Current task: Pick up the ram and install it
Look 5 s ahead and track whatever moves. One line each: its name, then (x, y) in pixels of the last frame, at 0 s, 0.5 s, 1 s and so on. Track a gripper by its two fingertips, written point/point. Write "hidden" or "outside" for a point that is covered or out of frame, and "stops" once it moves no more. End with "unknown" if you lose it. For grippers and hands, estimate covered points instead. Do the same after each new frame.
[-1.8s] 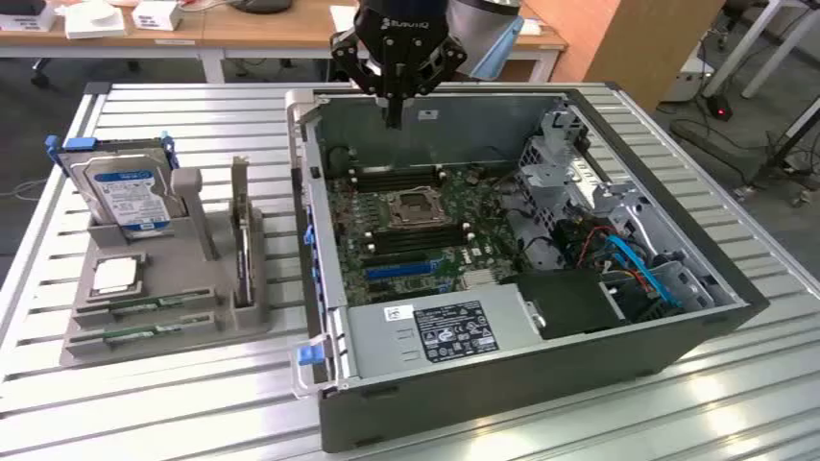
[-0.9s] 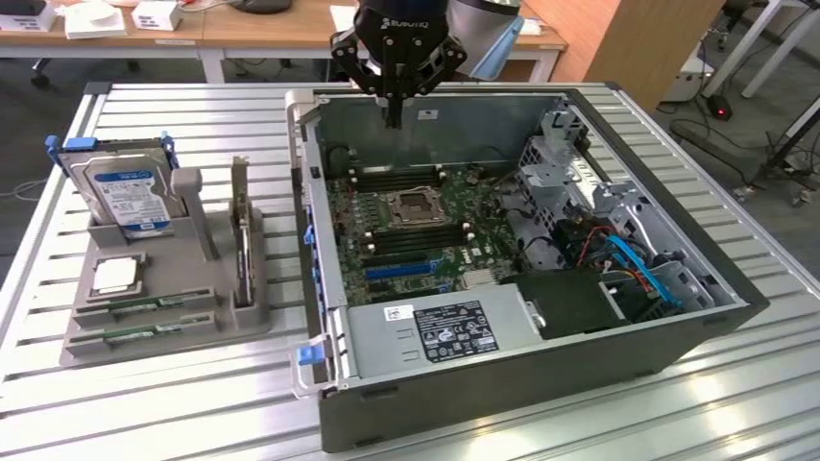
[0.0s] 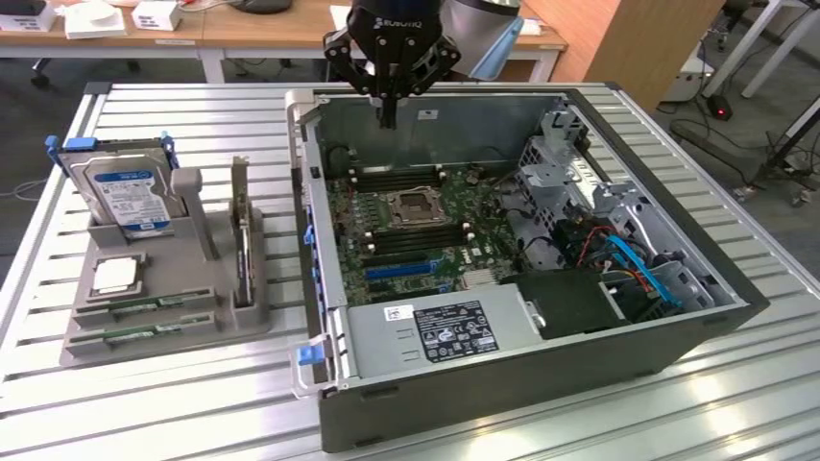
gripper: (372, 141)/(372, 141) (365, 141)/(365, 141) (359, 141)/(359, 141) (353, 141)/(353, 141) (348, 141)/(348, 141) (341, 141)/(341, 141) (332, 141)/(332, 141) (322, 141)/(322, 141) (310, 141)/(310, 141) (298, 141)/(298, 141) (287, 140)/(287, 140)

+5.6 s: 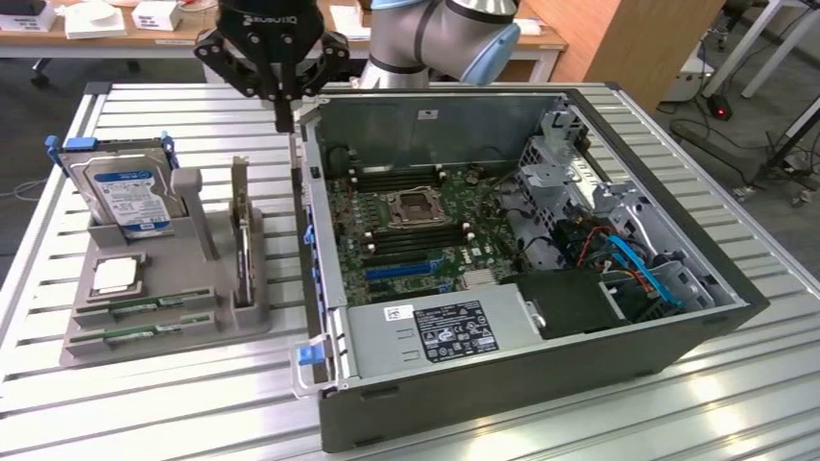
gripper: (271, 140)/(271, 140) (252, 140)/(252, 140) (237, 140)/(237, 140) (225, 140)/(225, 140) (212, 140)/(212, 140) (199, 139)/(199, 139) (186, 139)/(186, 139) (174, 139)/(174, 139) (164, 139)/(164, 139) (155, 139)/(155, 139) (145, 139)/(145, 139)

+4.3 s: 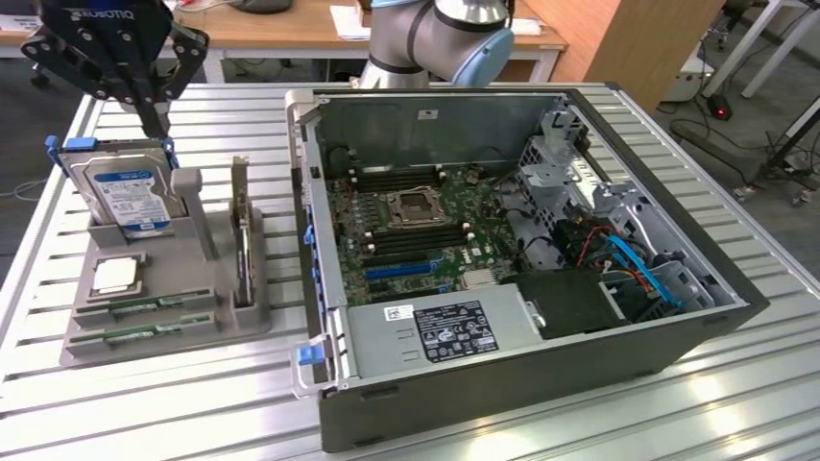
gripper: (158, 139)/(158, 139) (149, 139)/(149, 139) (139, 139)/(139, 139) (131, 139)/(131, 139) (128, 139)/(128, 139) (127, 139)/(127, 139) (126, 141)/(126, 141) (124, 144)/(124, 144) (123, 145)/(123, 145) stops

